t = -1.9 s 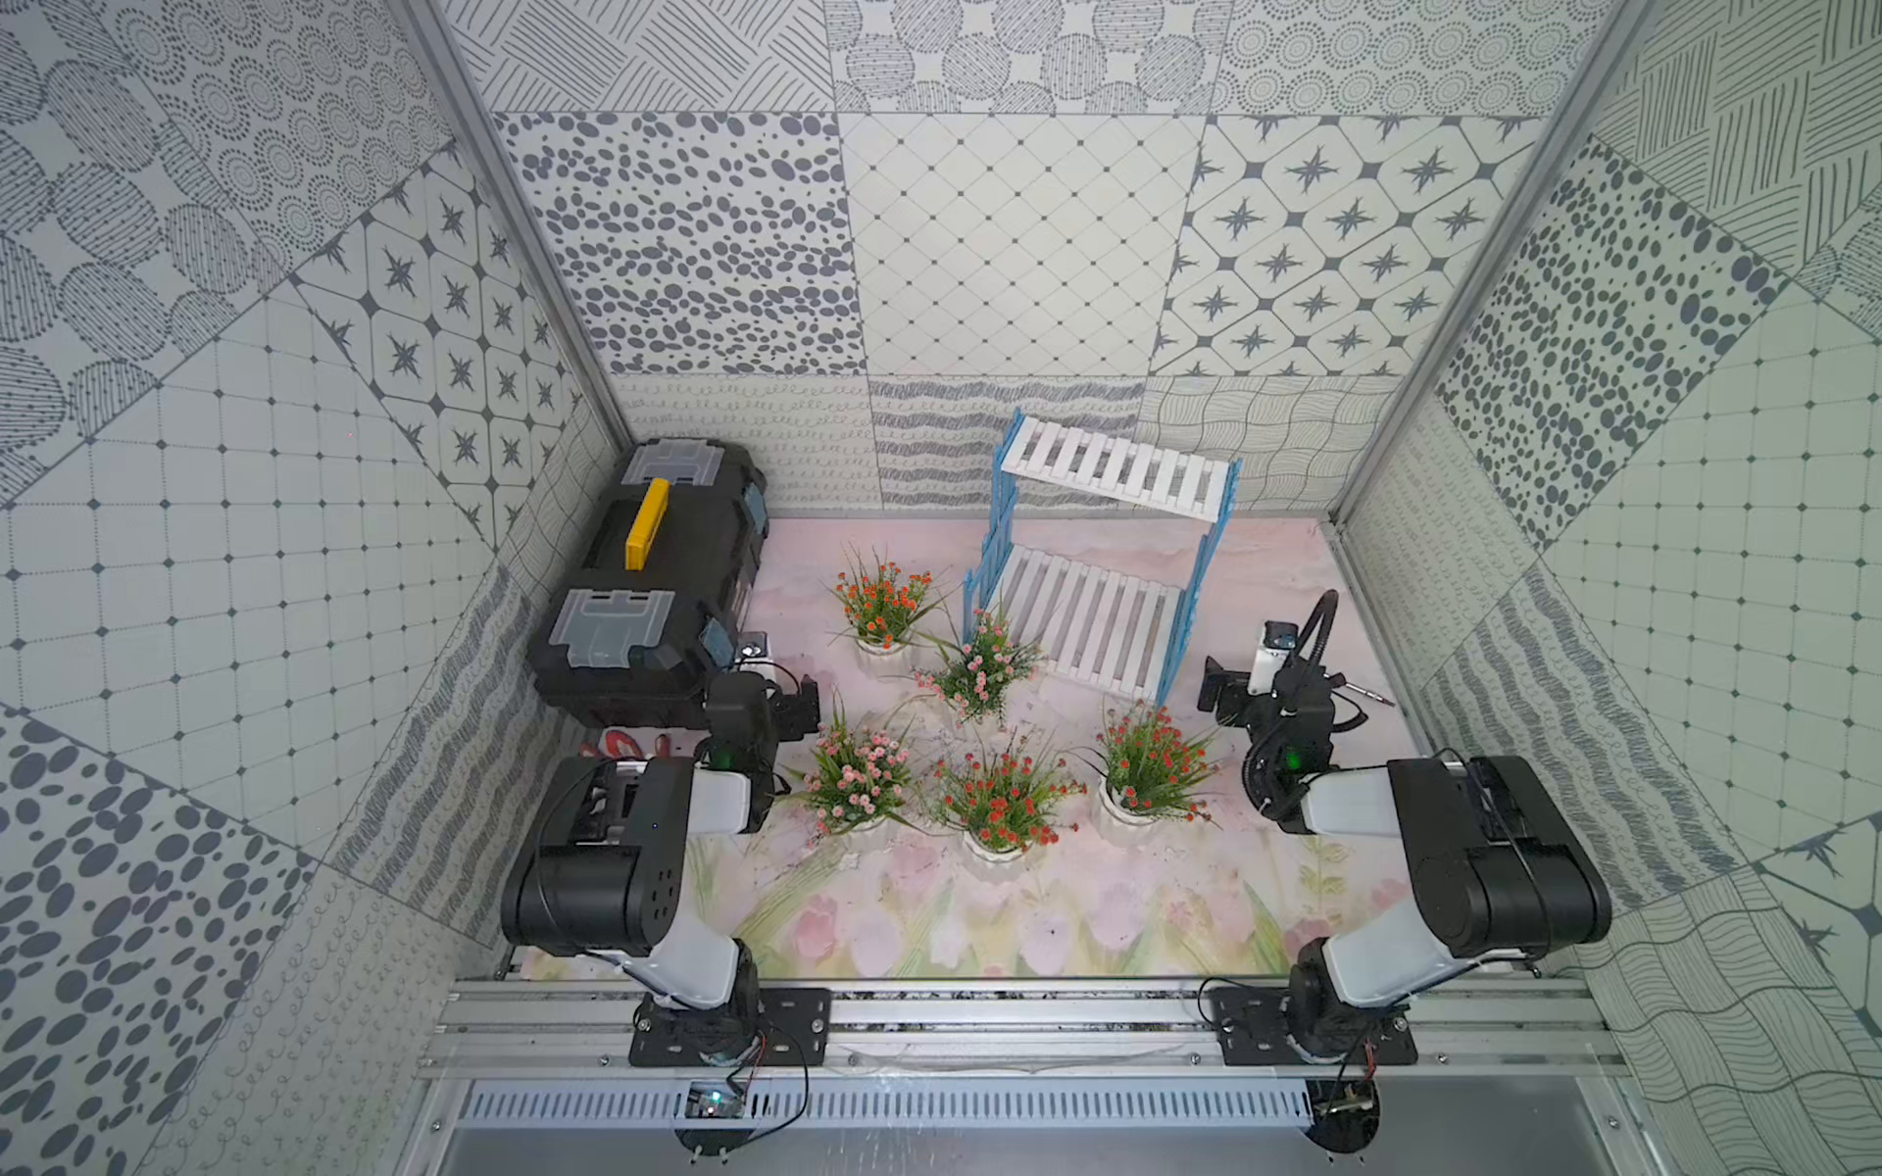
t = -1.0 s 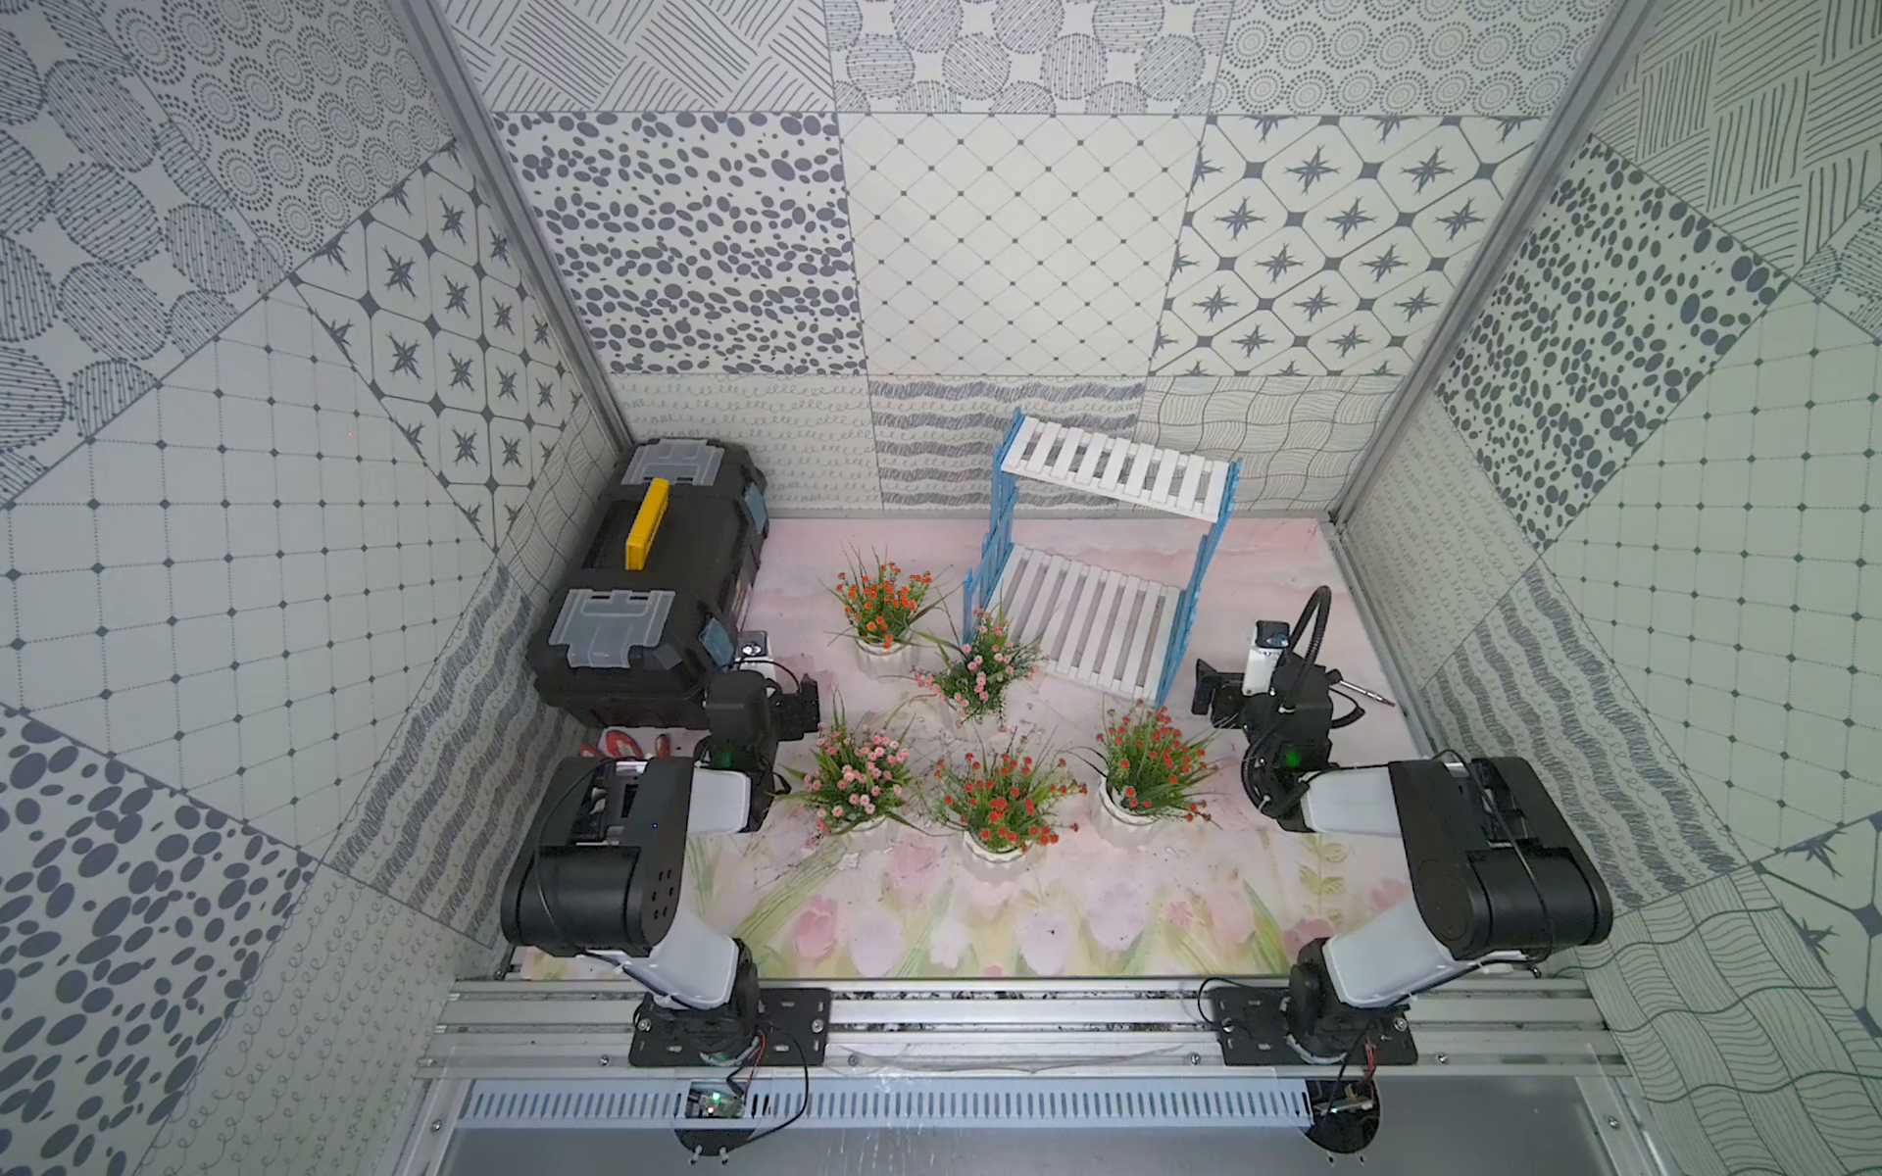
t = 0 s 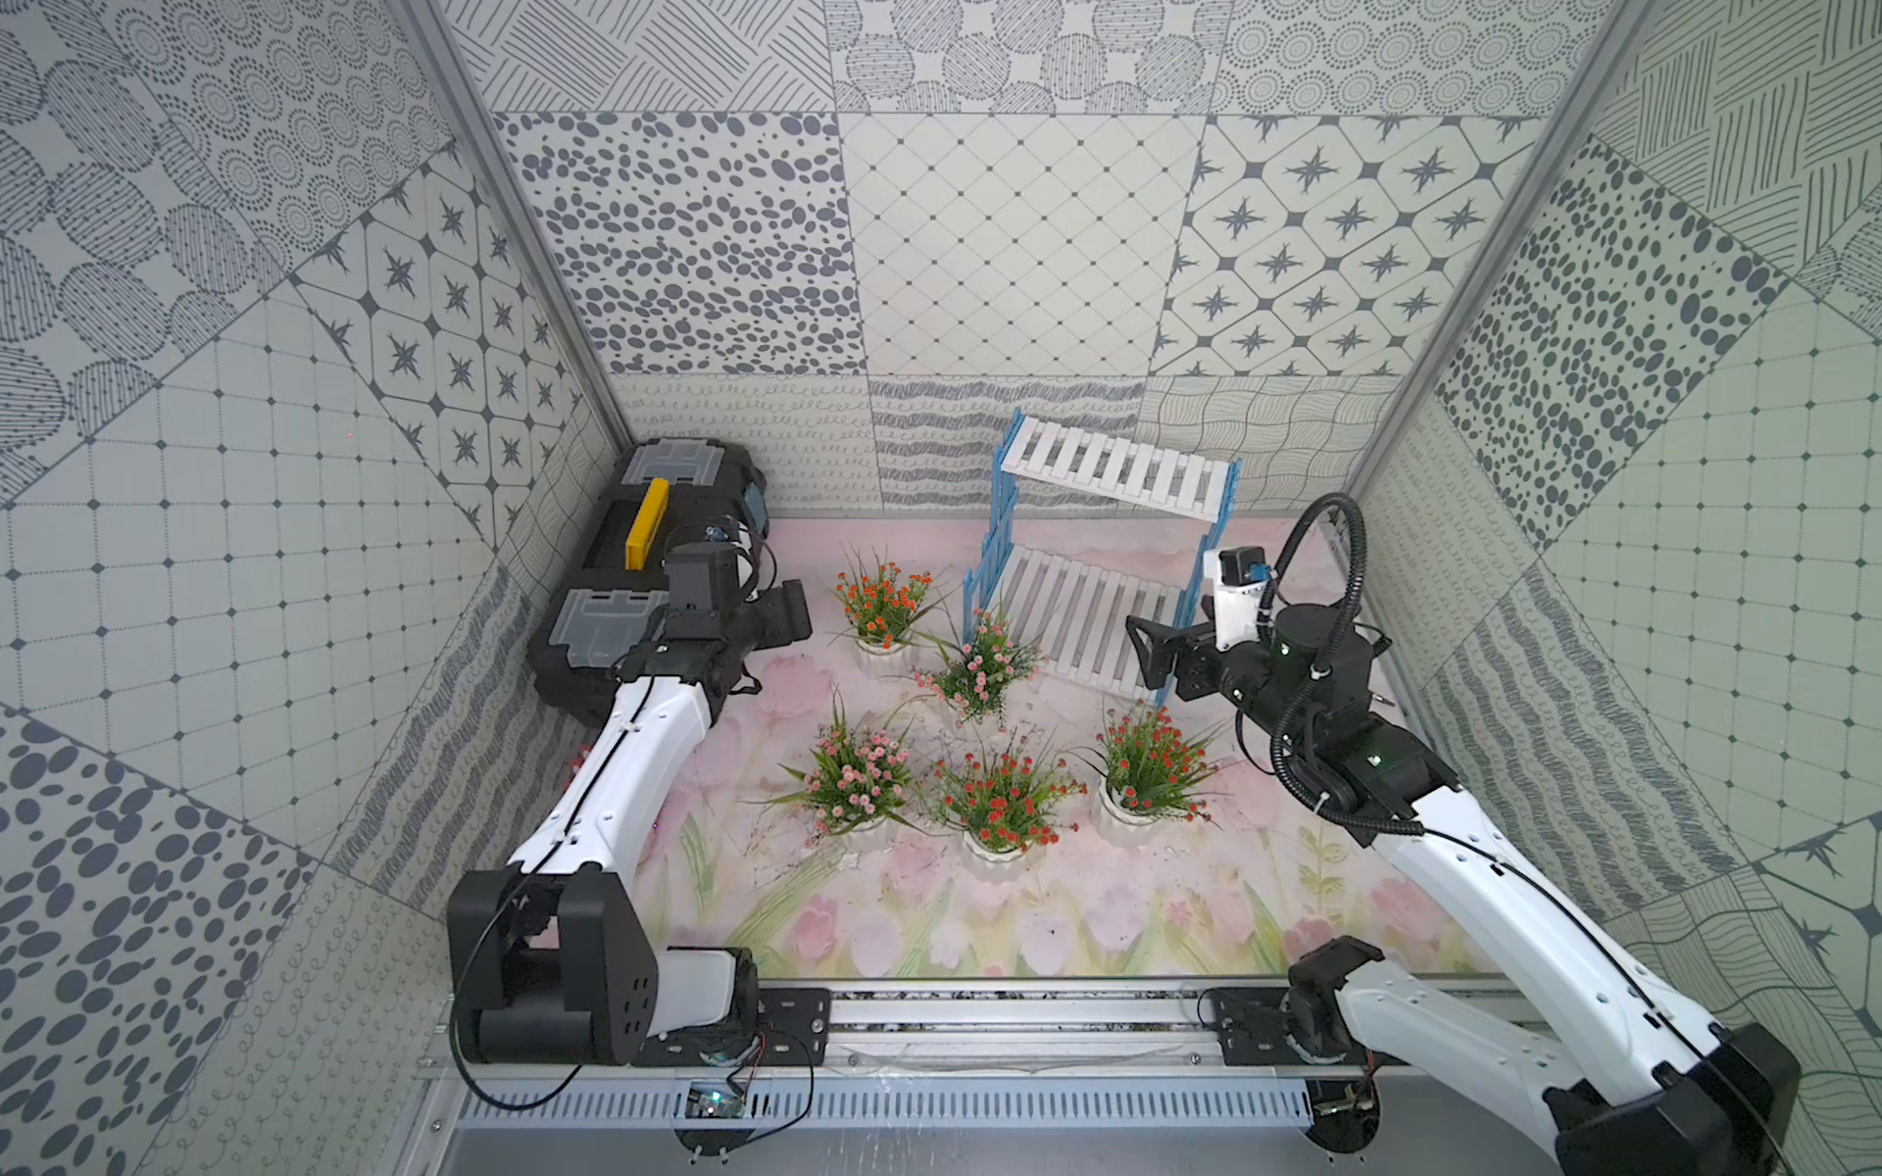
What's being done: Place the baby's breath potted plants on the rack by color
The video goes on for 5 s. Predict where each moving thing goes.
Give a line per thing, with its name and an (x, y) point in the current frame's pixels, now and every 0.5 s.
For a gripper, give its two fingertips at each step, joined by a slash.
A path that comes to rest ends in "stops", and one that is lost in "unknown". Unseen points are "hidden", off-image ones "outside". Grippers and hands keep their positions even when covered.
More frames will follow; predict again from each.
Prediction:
red flower plant in white pot: (1147, 770) (1147, 770) (1147, 770) (1147, 770) (1147, 770) (1147, 770) (1147, 767) (1144, 761) (1141, 759) (1136, 751) (1122, 666)
robot's left gripper: (734, 607)/(802, 596) (779, 636)/(844, 626) (787, 653)/(851, 637) (784, 654)/(847, 634) (787, 655)/(847, 632) (788, 650)/(848, 626) stops
robot's right gripper: (1129, 620)/(1201, 602) (1083, 692)/(1154, 664) (1100, 777)/(1184, 761) (1109, 809)/(1196, 817) (1094, 831)/(1177, 838) (1100, 817)/(1179, 823) (1084, 806)/(1161, 807) (1085, 784)/(1161, 785) (1085, 772)/(1151, 771) (1087, 773)/(1153, 767) (1074, 690)/(1144, 683)

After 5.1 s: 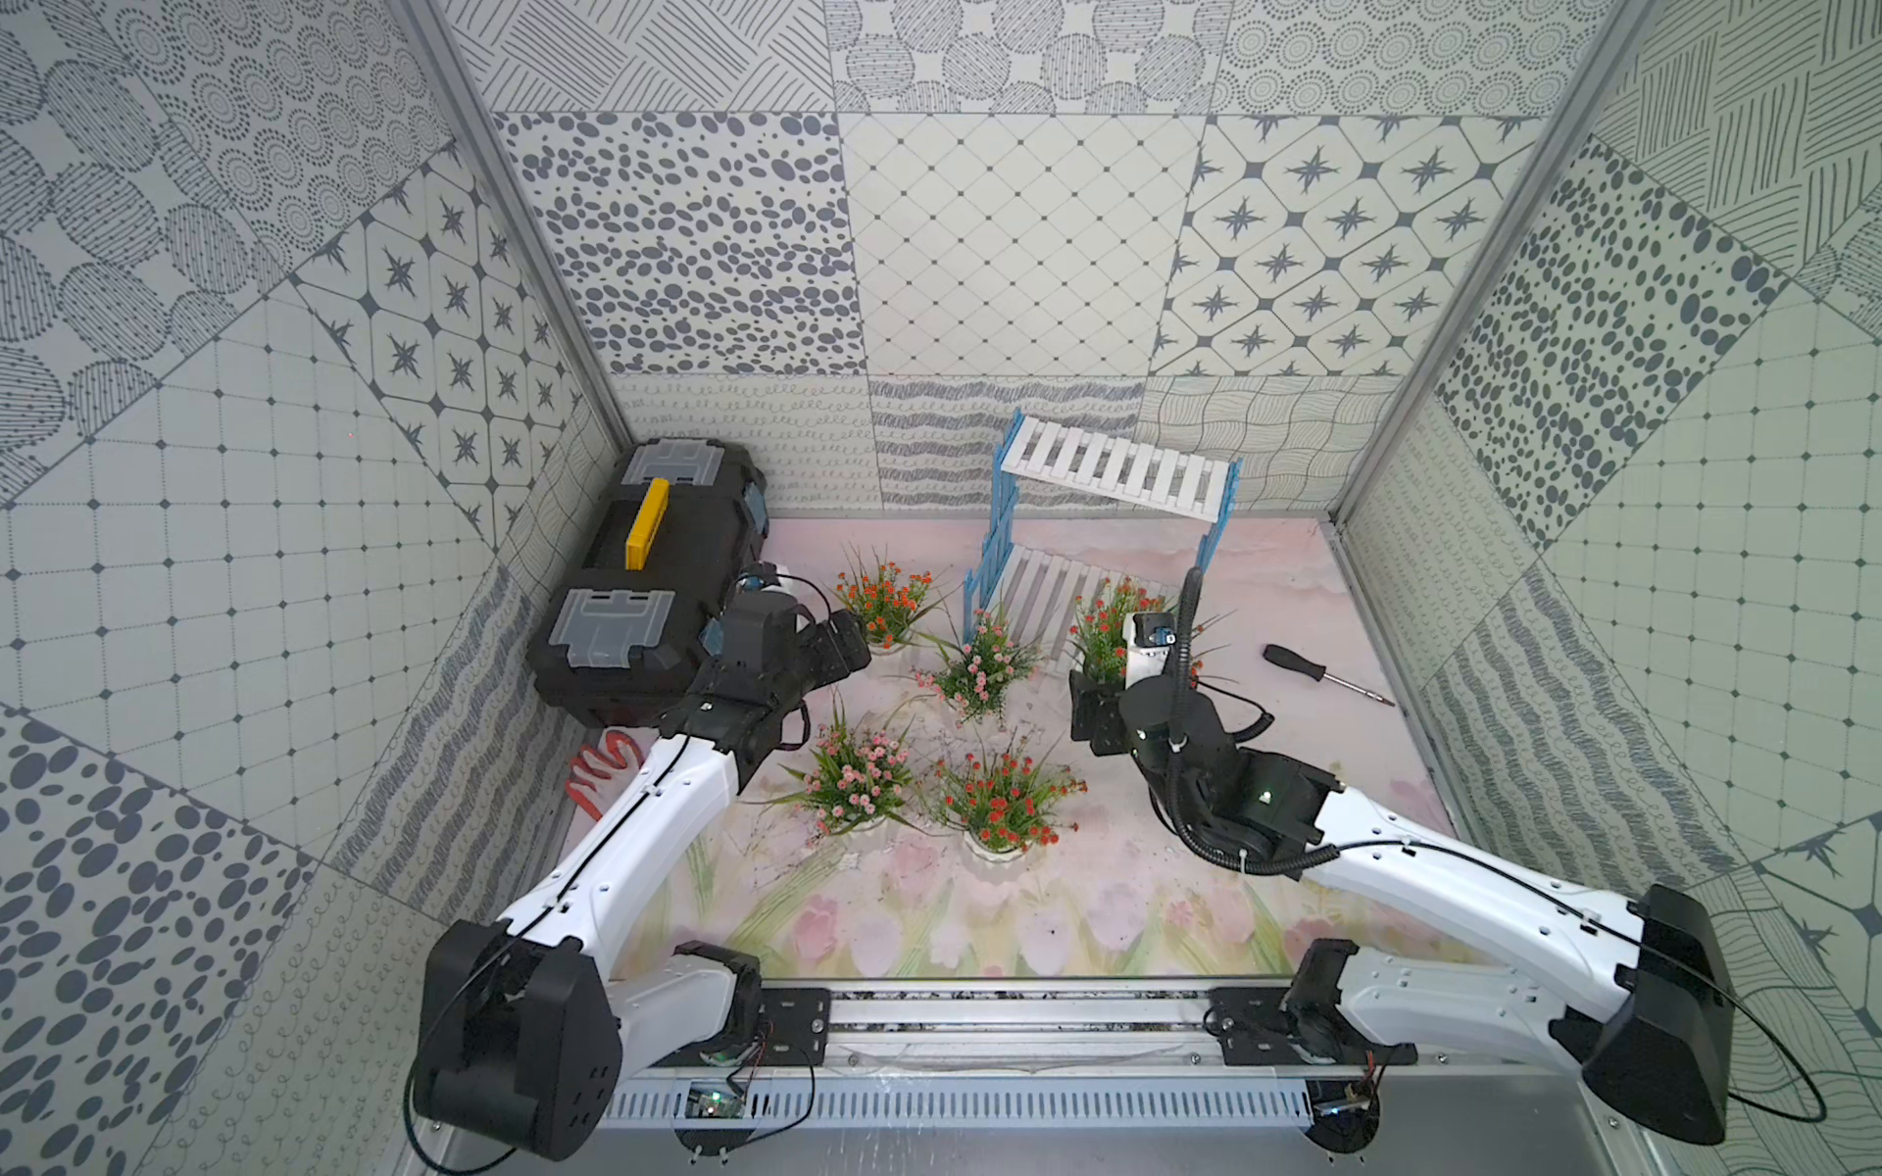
red flower plant in white pot: (1120, 653) (1091, 597) (1059, 562) (1047, 541) stops
robot's right gripper: (1073, 673)/(1143, 667) (1048, 627)/(1111, 620) (1023, 587)/(1080, 579) (1013, 558)/(1067, 551) (1001, 561)/(1054, 552) (996, 569)/(1054, 558) (1031, 591)/(1093, 581) (1063, 687)/(1126, 671) (1082, 829)/(1143, 809) (1055, 910)/(1103, 856) (1011, 878)/(1058, 817)

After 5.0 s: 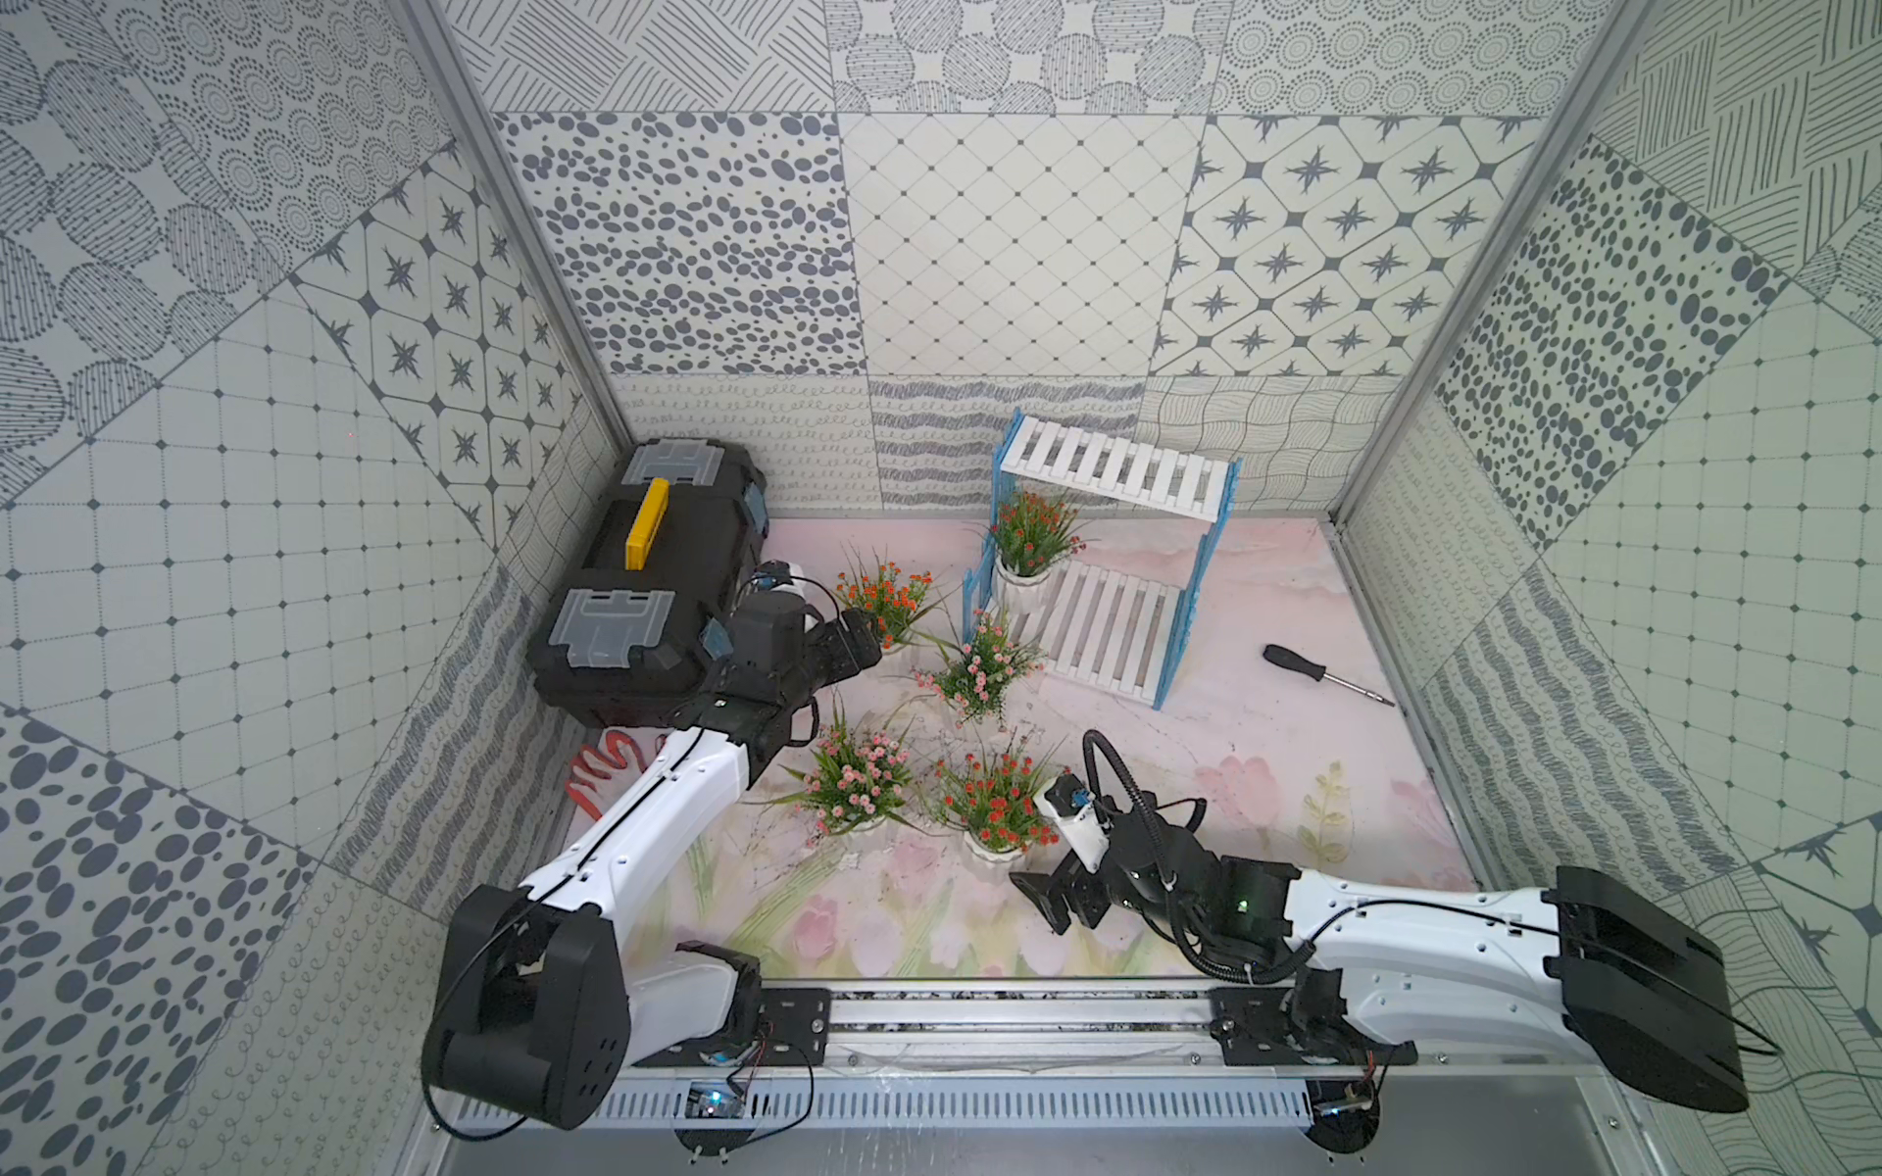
red flower plant in white pot: (1000, 806) (1000, 806) (1000, 806) (991, 803) (992, 798) (994, 794) (1024, 769) (1065, 684) (1082, 617) (1095, 587) (1103, 576)
robot's right gripper: (1011, 878)/(1058, 817) (992, 869)/(1037, 806) (975, 868)/(1020, 806) (955, 848)/(1003, 790) (951, 829)/(1000, 780) (961, 818)/(1010, 774) (989, 788)/(1044, 744) (1025, 685)/(1091, 658) (1043, 629)/(1106, 621) (1042, 591)/(1102, 590) (1059, 571)/(1118, 576)

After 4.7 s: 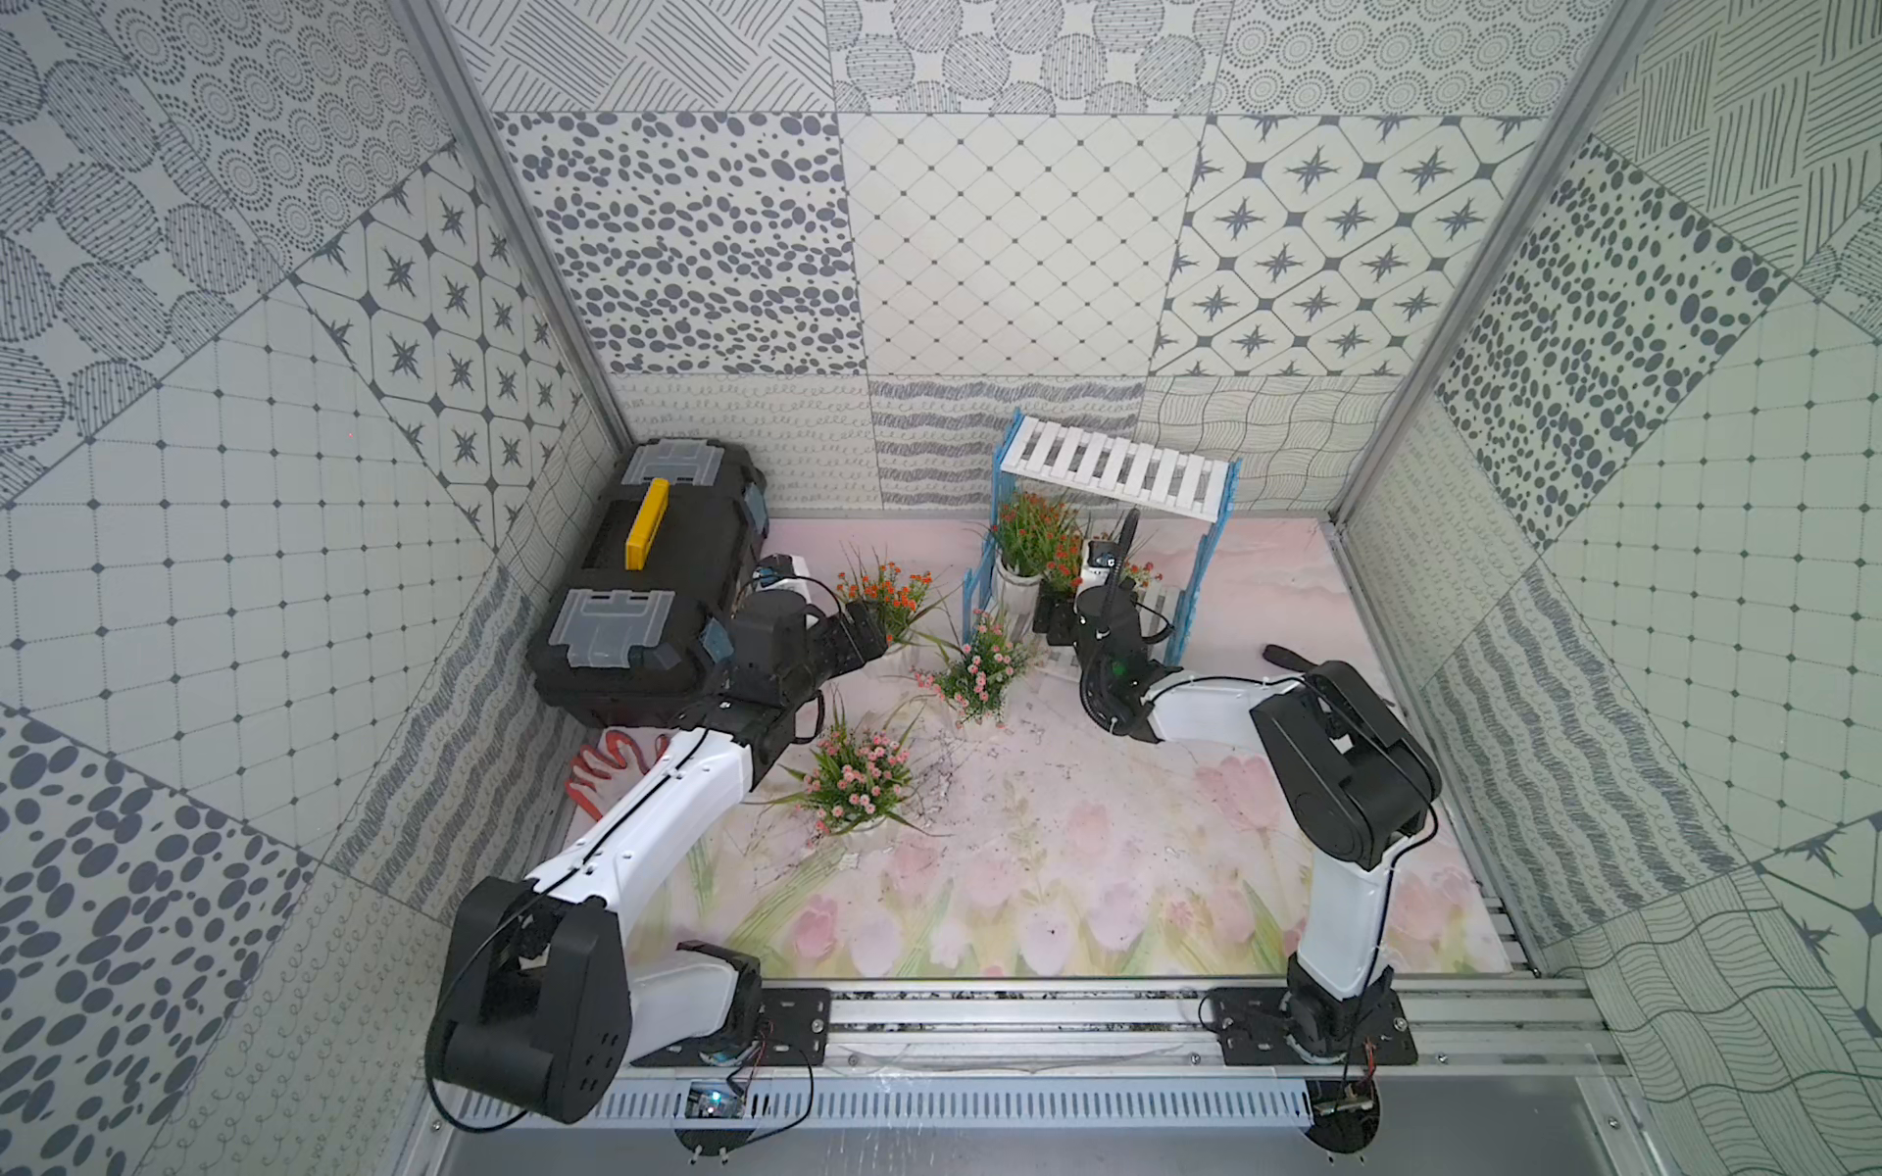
robot's right gripper: (1045, 580)/(1104, 582) (1064, 566)/(1123, 572) (1075, 554)/(1132, 563) (1070, 551)/(1127, 560) (1069, 551)/(1125, 560) (1067, 563)/(1123, 573) (1062, 591)/(1124, 599) (1071, 603)/(1136, 608) (1075, 620)/(1125, 625) (1043, 643)/(1090, 650) (1023, 625)/(1069, 636)

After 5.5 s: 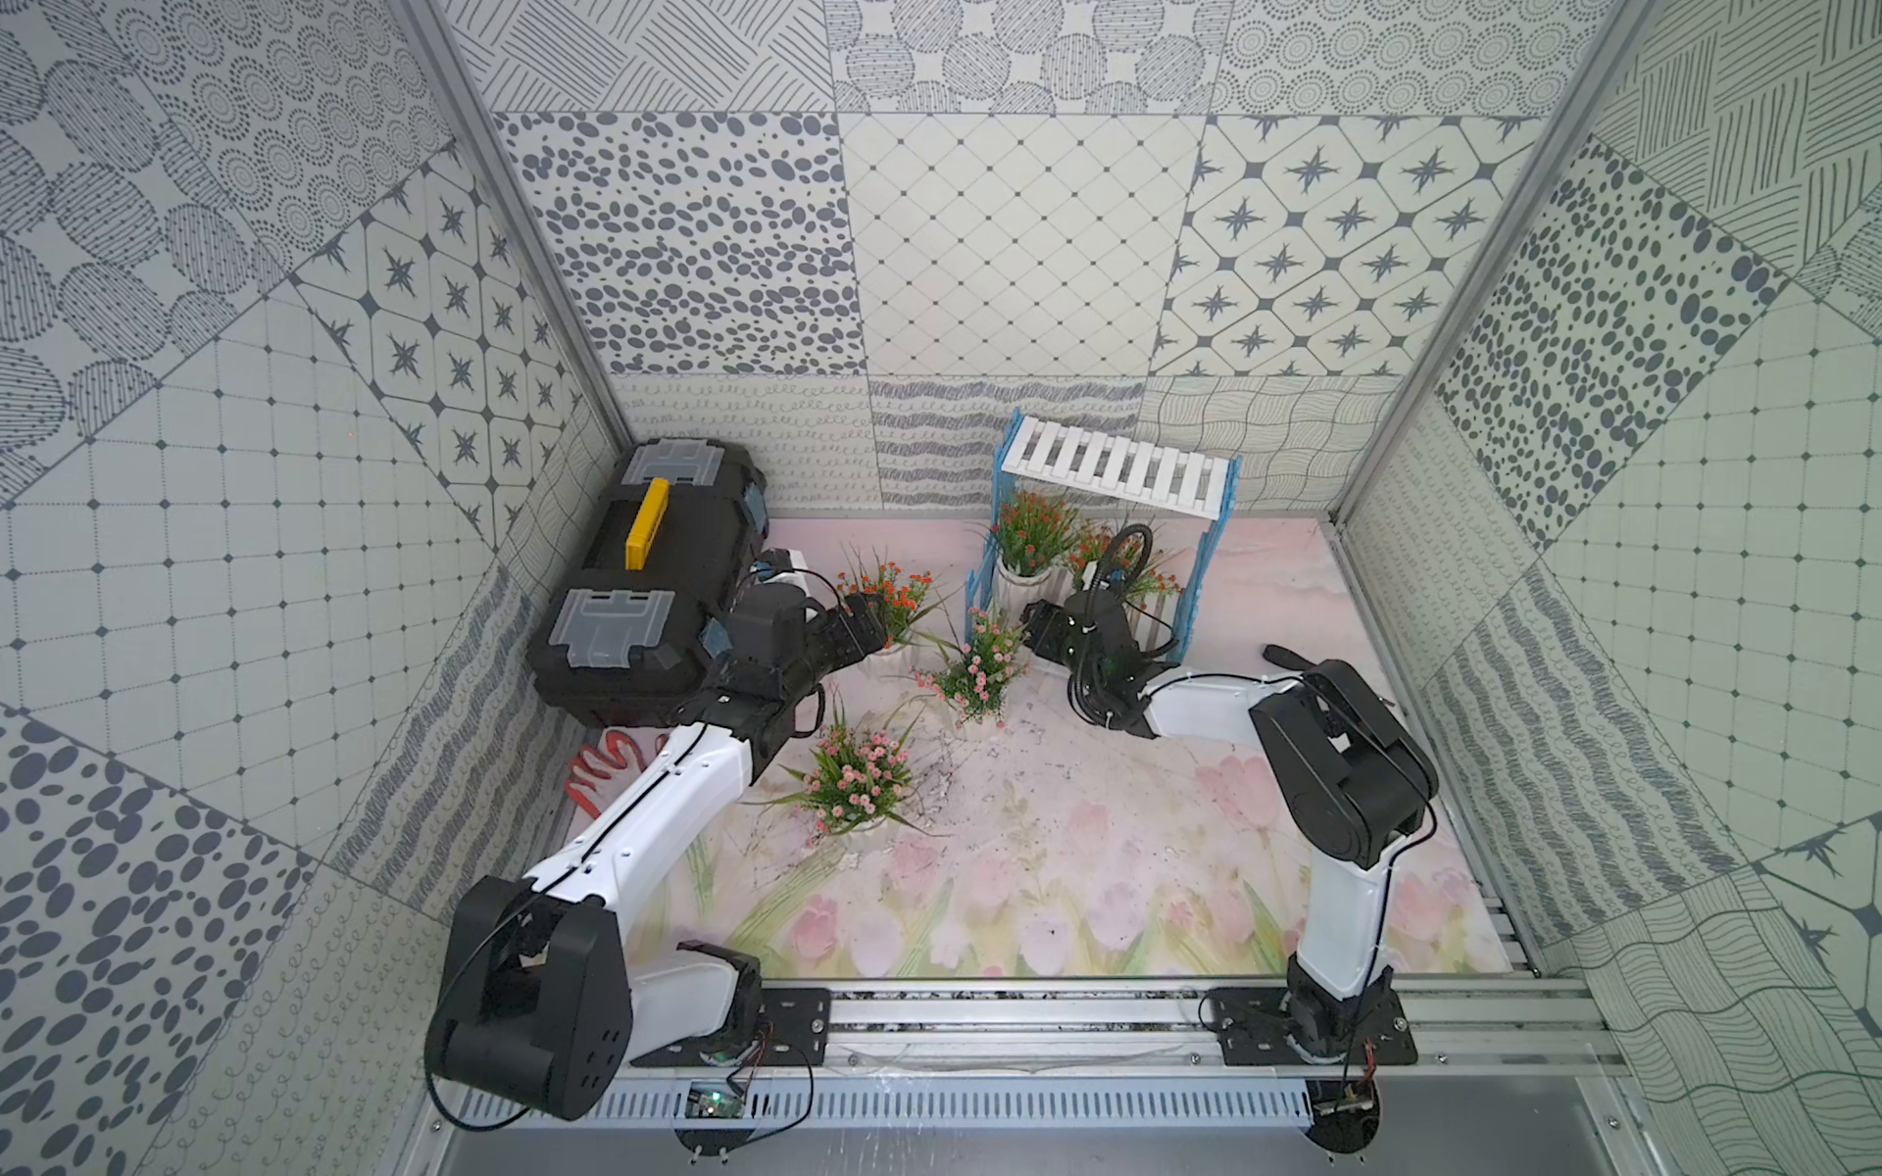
orange-red flower plant in white pot: (882, 612) (882, 612) (882, 612) (882, 612) (882, 612) (886, 612) (893, 612) (902, 610) (914, 606) (923, 603) (929, 600)
robot's left gripper: (826, 623)/(881, 600) (826, 623)/(881, 600) (828, 623)/(883, 600) (828, 576)/(890, 559) (798, 644)/(864, 635) (822, 677)/(883, 682) (854, 652)/(911, 665) (865, 618)/(923, 631) (882, 620)/(937, 636) (899, 619)/(953, 640) (901, 621)/(946, 637)
robot's right gripper: (1029, 606)/(1073, 624) (1053, 612)/(1098, 634) (1066, 607)/(1118, 629) (1047, 603)/(1112, 597) (1063, 618)/(1121, 602) (1080, 625)/(1135, 608) stops

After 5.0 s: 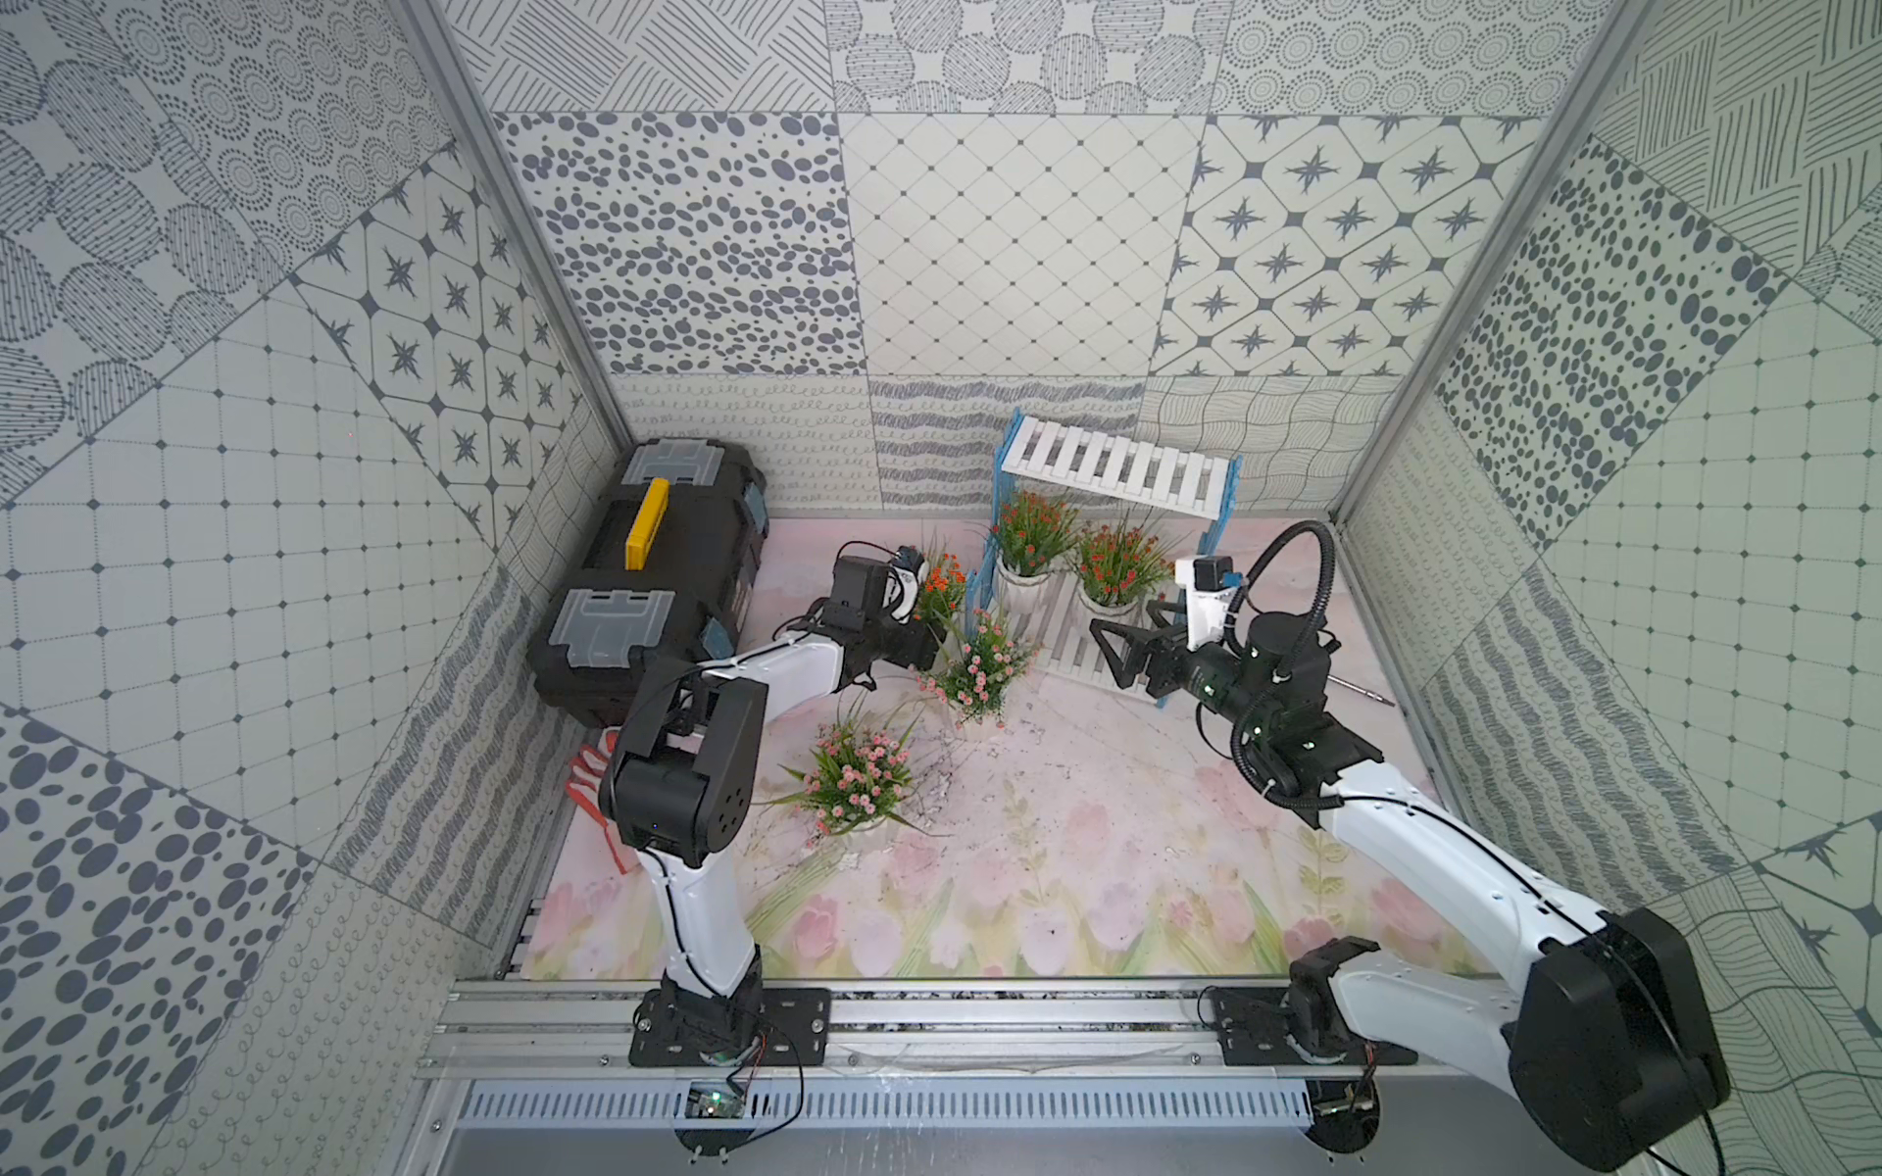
orange-red flower plant in white pot: (929, 600) (929, 598) (931, 595) (934, 592) (937, 587) (933, 594) (924, 602) (912, 585) (897, 556) (914, 550) (929, 550)
robot's left gripper: (901, 621)/(946, 637) (897, 621)/(944, 637) (907, 603)/(960, 623) (913, 603)/(965, 622) (916, 597)/(963, 615) (908, 604)/(955, 620) (896, 616)/(944, 631) (878, 602)/(930, 616) (862, 565)/(918, 575) (876, 564)/(931, 577) (921, 548)/(975, 568)
robot's right gripper: (1093, 624)/(1145, 607) (1091, 628)/(1143, 611) (1090, 630)/(1142, 612) (1088, 633)/(1140, 615) (1088, 633)/(1140, 614) (1084, 635)/(1136, 617) (1082, 635)/(1133, 619) (1081, 634)/(1132, 618) (1089, 631)/(1144, 617) (1099, 627)/(1156, 616) (1138, 605)/(1202, 600)

